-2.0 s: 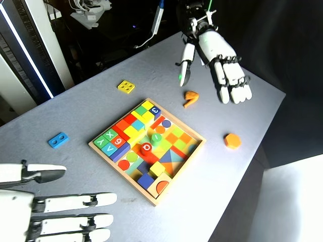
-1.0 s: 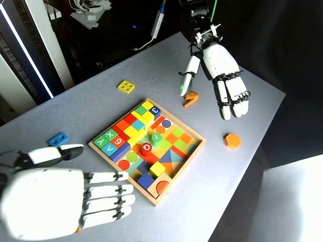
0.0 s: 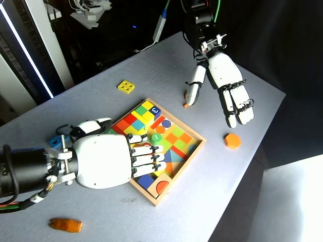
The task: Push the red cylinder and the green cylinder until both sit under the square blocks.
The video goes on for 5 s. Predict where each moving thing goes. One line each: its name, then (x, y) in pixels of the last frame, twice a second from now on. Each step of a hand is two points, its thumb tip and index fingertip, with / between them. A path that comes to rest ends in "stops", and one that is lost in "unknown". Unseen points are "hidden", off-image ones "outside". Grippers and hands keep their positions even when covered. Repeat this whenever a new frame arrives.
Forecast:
red cylinder: (146, 149) (146, 149) (146, 149) (147, 149) (147, 150) (143, 151) (139, 153) (134, 155) (130, 157) (124, 161) (123, 162)
left robot hand: (112, 122)/(147, 138) (115, 124)/(149, 140) (116, 126)/(150, 143) (117, 129)/(150, 145) (117, 131)/(150, 148) (114, 133)/(147, 149) (111, 134)/(144, 151) (107, 135)/(140, 153) (100, 137)/(134, 155) (94, 139)/(127, 157) (90, 141)/(121, 161)

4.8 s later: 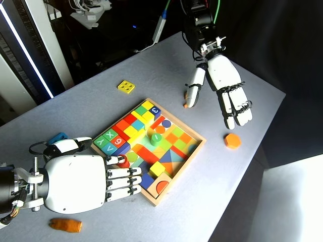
left robot hand: (92, 140)/(124, 160) (87, 142)/(116, 162) (88, 141)/(118, 161) (91, 139)/(123, 158) (96, 135)/(128, 153) (100, 133)/(132, 150) (101, 137)/(133, 152) (99, 138)/(131, 154) (96, 139)/(128, 155) (92, 137)/(125, 155) (98, 133)/(132, 149)

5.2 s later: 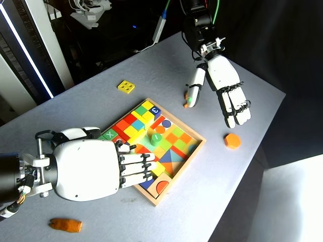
left robot hand: (100, 131)/(135, 147) (105, 124)/(141, 140) (115, 114)/(148, 126) (121, 112)/(153, 122) (127, 113)/(158, 124) (130, 116)/(161, 126) (131, 119)/(162, 129) (133, 122)/(164, 132) (132, 123)/(162, 133) (130, 123)/(160, 133) (127, 122)/(157, 133)
right robot hand: (190, 107)/(232, 128) (190, 107)/(232, 128) (191, 109)/(233, 130) (189, 110)/(231, 132) (188, 112)/(231, 134) (189, 114)/(231, 135) (191, 115)/(231, 136) (193, 116)/(230, 136) (188, 115)/(228, 137) stops

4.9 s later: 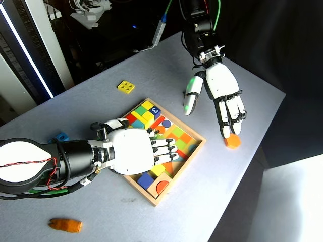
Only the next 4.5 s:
green cylinder: (153, 140) (148, 143) (142, 146) (137, 150) (134, 152) (132, 153) (131, 153) (131, 153) (131, 153) hidden
left robot hand: (128, 122)/(158, 133) (123, 125)/(153, 137) (118, 129)/(147, 141) (113, 132)/(143, 144) (111, 132)/(140, 146) (108, 133)/(137, 148) (105, 133)/(135, 149) (102, 133)/(133, 148) (99, 132)/(130, 146) (100, 125)/(136, 142)

